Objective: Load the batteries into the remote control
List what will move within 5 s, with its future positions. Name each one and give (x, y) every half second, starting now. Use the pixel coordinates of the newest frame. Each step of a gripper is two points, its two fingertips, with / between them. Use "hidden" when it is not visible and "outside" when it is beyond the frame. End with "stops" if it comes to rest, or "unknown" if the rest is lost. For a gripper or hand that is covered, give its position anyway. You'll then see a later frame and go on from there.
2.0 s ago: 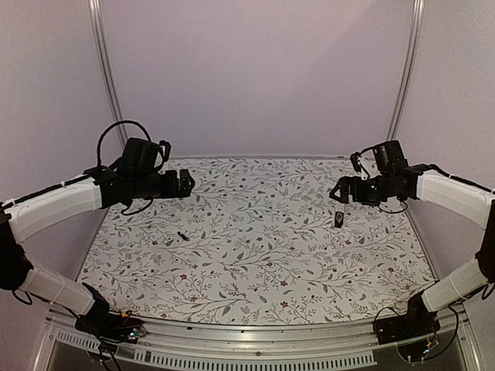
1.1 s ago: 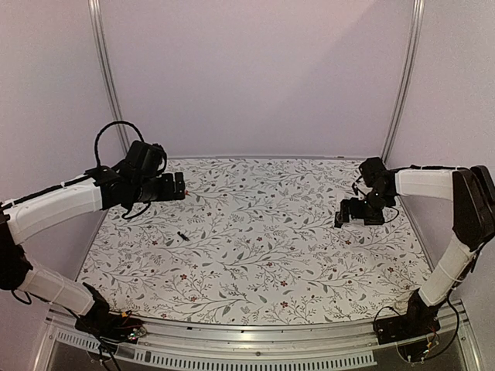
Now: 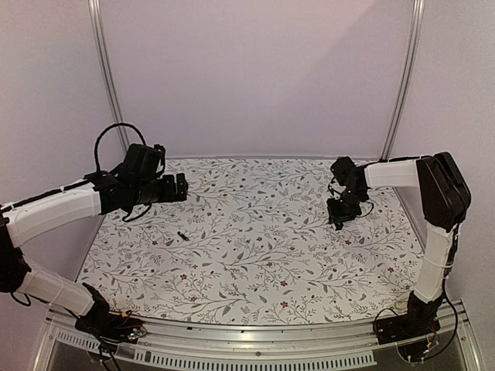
white remote control: (339, 213) (308, 209) (281, 247) (276, 269) (278, 273) (276, 260) (270, 232) (266, 213) (263, 208) (271, 204) (272, 211)
thin white battery cover: hidden (306, 210) (280, 249) (276, 271) (278, 274) (276, 261) (270, 233) (266, 213) (263, 208) (271, 204) (271, 211)
robot's left gripper: (158, 189)/(187, 186) (195, 187)/(222, 201) (238, 223)/(245, 262) (257, 242)/(253, 271) (261, 264)/(258, 273) (252, 258)/(251, 269) (253, 239)/(253, 247) (261, 228)/(262, 233) (258, 213)/(261, 222) (244, 194)/(259, 207) (264, 210)/(278, 224)
robot's right gripper: (331, 221)/(338, 220) (310, 213)/(316, 213) (290, 261)/(294, 261) (284, 277)/(287, 277) (287, 281)/(290, 281) (289, 247)/(293, 239) (292, 219)/(294, 211) (277, 184)/(277, 183) (270, 178)/(270, 178) (281, 179)/(284, 181) (281, 187)/(285, 190)

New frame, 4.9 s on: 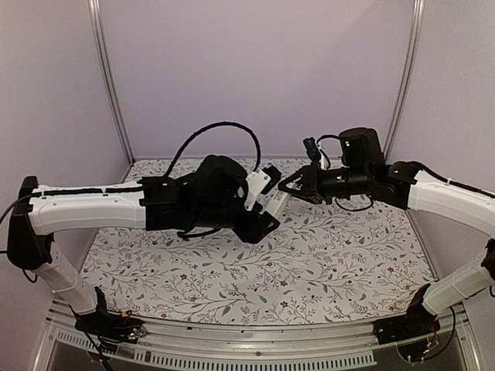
white remote control: (271, 211) (272, 209) (262, 207) (267, 211) (268, 211) (269, 212) (271, 213) (275, 215) (281, 216) (288, 215) (292, 215)
thin white battery cover: (271, 211) (271, 209) (260, 206) (263, 209) (264, 209) (265, 210) (265, 210) (264, 209) (260, 214) (250, 230) (243, 242)
robot's left gripper: (262, 210)/(278, 225) (265, 215)/(272, 221) (259, 215)/(264, 221) (266, 220)/(269, 226) (267, 220)/(270, 225) (267, 221)/(270, 228) (262, 223)/(265, 231) (258, 226)/(259, 232) (252, 228)/(254, 233) (243, 231)/(249, 236) (231, 248)/(238, 253)
robot's right gripper: (281, 187)/(285, 190) (278, 187)/(286, 193) (280, 189)/(283, 188) (282, 192)/(277, 188) (281, 190)/(278, 187) (283, 191)/(281, 188) (287, 188)/(284, 185) (289, 190)/(286, 187) (293, 194)/(289, 191) (301, 194)/(299, 189) (304, 194)/(302, 189)

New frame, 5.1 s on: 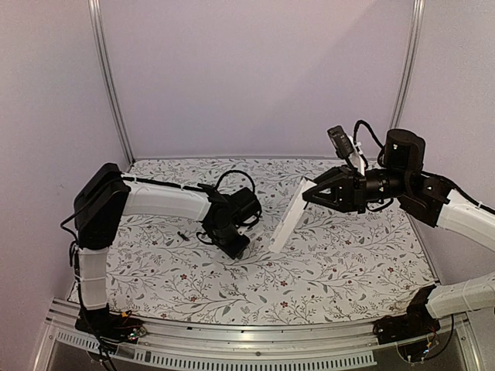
white remote control: (292, 215) (292, 215) (291, 214) (282, 214) (271, 209) (262, 205) (262, 208) (263, 208) (266, 211) (274, 215) (274, 219)
robot's left gripper: (229, 247)/(239, 255) (216, 213)/(242, 229) (234, 207)/(246, 228) (271, 229)/(278, 249) (274, 227)/(277, 235) (256, 214)/(263, 221) (255, 213)/(263, 220) (256, 214)/(264, 221) (250, 211)/(267, 228) (191, 181)/(218, 199) (171, 191)/(198, 201)
robot's right gripper: (305, 195)/(302, 190) (306, 197)/(303, 192) (304, 196)/(301, 191) (294, 201)/(291, 195) (293, 200)/(287, 185) (287, 189)/(297, 184) (279, 186)/(289, 190) (275, 184)/(282, 188) (276, 187)/(280, 189) (287, 195)/(289, 196) (287, 198)/(288, 198)

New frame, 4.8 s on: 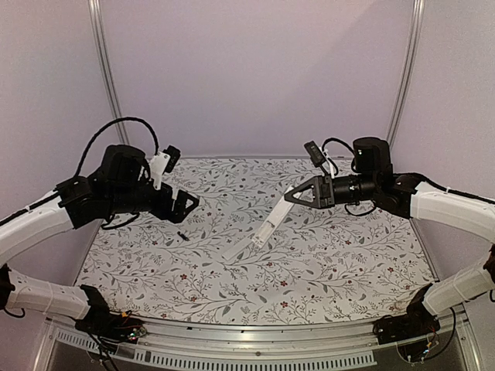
white remote control: (274, 217) (275, 224) (276, 229) (275, 230) (275, 231) (276, 231) (280, 234) (282, 235) (282, 236) (280, 239) (275, 244)
red-orange battery: hidden hidden (183, 195) (183, 195) (183, 195) (192, 210) (206, 228) (211, 237) (211, 234) (219, 213) (241, 232)
robot's left gripper: (172, 191)/(198, 203) (172, 179)/(197, 187) (174, 182)/(189, 186) (177, 190)/(188, 193) (182, 194)/(186, 195) (192, 208)/(193, 209) (218, 231)/(219, 232) (211, 235)/(215, 238) (214, 235)/(215, 236) (221, 205)/(222, 206) (248, 234)/(249, 236)
robot's right gripper: (287, 197)/(288, 197) (287, 205)/(289, 205) (288, 208)/(289, 208) (287, 210)/(288, 210) (286, 212)/(287, 212) (287, 211)/(288, 211) (292, 213)/(293, 213) (293, 216)/(294, 215) (293, 216)/(294, 216) (290, 219)/(292, 220) (281, 228)/(284, 230)

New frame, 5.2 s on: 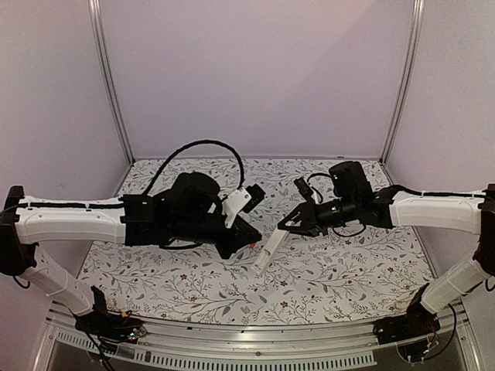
white remote control: (272, 247) (272, 245) (274, 241) (276, 236) (276, 234) (276, 232) (275, 219) (271, 210) (270, 211) (268, 214) (268, 216)
red-orange battery: (253, 244) (260, 251) (261, 252) (261, 253) (262, 249) (264, 243) (263, 230) (259, 219) (257, 219) (256, 222) (255, 224)
robot's left gripper: (258, 236)/(259, 237) (267, 243)/(268, 244) (265, 246)/(266, 247) (264, 245)/(266, 246) (263, 243)/(266, 248) (256, 235)/(271, 254) (227, 218)/(255, 231) (227, 228)/(247, 220) (245, 234)/(262, 220) (248, 228)/(262, 213) (250, 229)/(262, 216)
robot's right gripper: (280, 227)/(283, 229) (280, 225)/(283, 228) (281, 222)/(284, 224) (283, 218)/(286, 221) (283, 217)/(286, 220) (285, 214)/(288, 217) (288, 201)/(291, 204) (287, 190)/(289, 193) (286, 188)/(288, 191) (284, 194)/(286, 197) (281, 197)/(284, 200)

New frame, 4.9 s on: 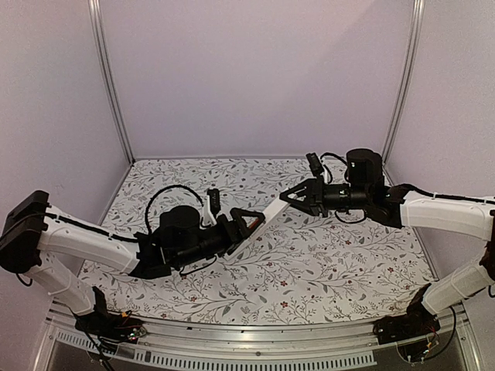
white remote control: (268, 216) (268, 216) (269, 219) (270, 221) (270, 219) (269, 217) (269, 215) (269, 213) (270, 210) (280, 215) (284, 219)
red-orange battery: (255, 223) (255, 224) (256, 229) (257, 231) (257, 229) (257, 226) (257, 224) (258, 222) (258, 219) (267, 223) (270, 228)
robot's left gripper: (249, 229)/(263, 215) (249, 228)/(261, 215) (248, 224)/(259, 211) (246, 229)/(258, 213) (249, 233)/(262, 215) (251, 232)/(263, 217) (253, 228)/(262, 216) (253, 226)/(260, 216) (244, 224)/(257, 211) (202, 198)/(227, 191) (164, 219)/(193, 222)
robot's right gripper: (281, 197)/(284, 200) (281, 198)/(284, 201) (281, 203)/(284, 206) (281, 203)/(284, 206) (281, 200)/(284, 203) (282, 199)/(285, 202) (283, 197)/(285, 200) (284, 194)/(286, 198) (283, 191)/(285, 194) (294, 196)/(296, 200) (298, 201)/(300, 204)

